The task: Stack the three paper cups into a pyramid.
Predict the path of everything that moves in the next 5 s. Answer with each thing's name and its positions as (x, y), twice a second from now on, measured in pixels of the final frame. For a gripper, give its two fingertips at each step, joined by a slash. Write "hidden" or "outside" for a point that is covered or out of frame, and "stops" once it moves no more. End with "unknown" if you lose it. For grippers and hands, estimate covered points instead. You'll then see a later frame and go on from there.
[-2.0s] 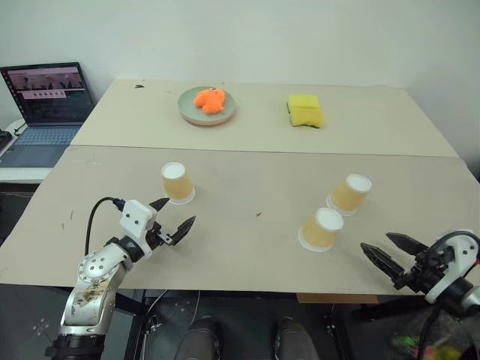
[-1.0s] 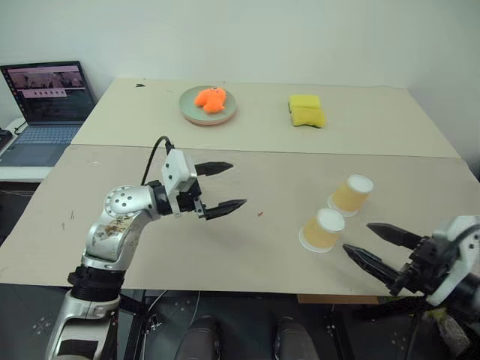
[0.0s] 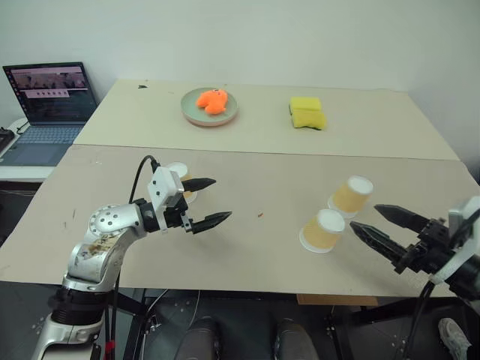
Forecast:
yellow paper cup: (321, 230) (321, 230) (320, 227) (319, 219) (285, 208) (242, 204) (235, 201) (235, 204) stops
left gripper: (217, 181)/(232, 212) (217, 172)/(233, 203) (207, 175)/(225, 204) (188, 187)/(208, 212) (168, 203)/(191, 223) (162, 203)/(188, 222) (167, 196)/(192, 215) (185, 189)/(206, 209) (206, 180)/(224, 207) (224, 160)/(241, 194) (228, 164)/(245, 195)
right gripper: (373, 206)/(349, 222) (352, 225)/(330, 239) (342, 218)/(321, 231) (333, 206)/(313, 218) (296, 194)/(279, 209) (248, 189)/(236, 207) (246, 178)/(237, 195) (308, 162)/(293, 177) (376, 170)/(353, 181) (396, 194)/(369, 201) (376, 186)/(352, 194)

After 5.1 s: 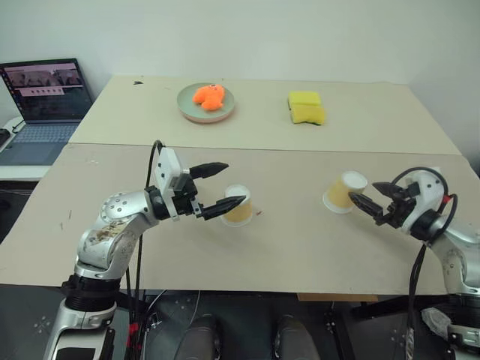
yellow paper cup: (344, 192) (339, 188) (323, 189) (280, 203) (266, 206) (266, 209) (269, 211) stops
left gripper: (229, 165)/(246, 196) (218, 170)/(237, 197) (205, 177)/(226, 201) (192, 184)/(214, 207) (187, 182)/(210, 204) (190, 178)/(214, 199) (183, 166)/(208, 185) (149, 151)/(179, 159) (146, 161)/(177, 166) (152, 164)/(183, 168) (158, 167)/(189, 170)
right gripper: (371, 184)/(348, 193) (357, 176)/(337, 185) (333, 175)/(317, 186) (288, 185)/(277, 204) (272, 189)/(264, 208) (289, 179)/(280, 199) (317, 167)/(305, 187) (327, 167)/(313, 188) (305, 168)/(293, 194) stops

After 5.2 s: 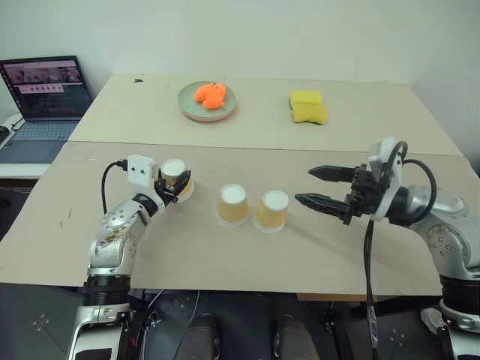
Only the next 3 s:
yellow paper cup: (177, 180) (202, 152) (241, 155) (255, 173) (255, 179) stops
left gripper: (161, 168)/(191, 170) (192, 136)/(219, 146) (237, 134)/(258, 154) (254, 149)/(270, 174) (255, 152)/(269, 181) (230, 137)/(248, 160) (188, 110)/(213, 120)
right gripper: (307, 171)/(294, 196) (309, 181)/(297, 207) (310, 192)/(299, 220) (314, 198)/(302, 226) (319, 197)/(307, 226) (325, 196)/(312, 222) (333, 193)/(317, 216)

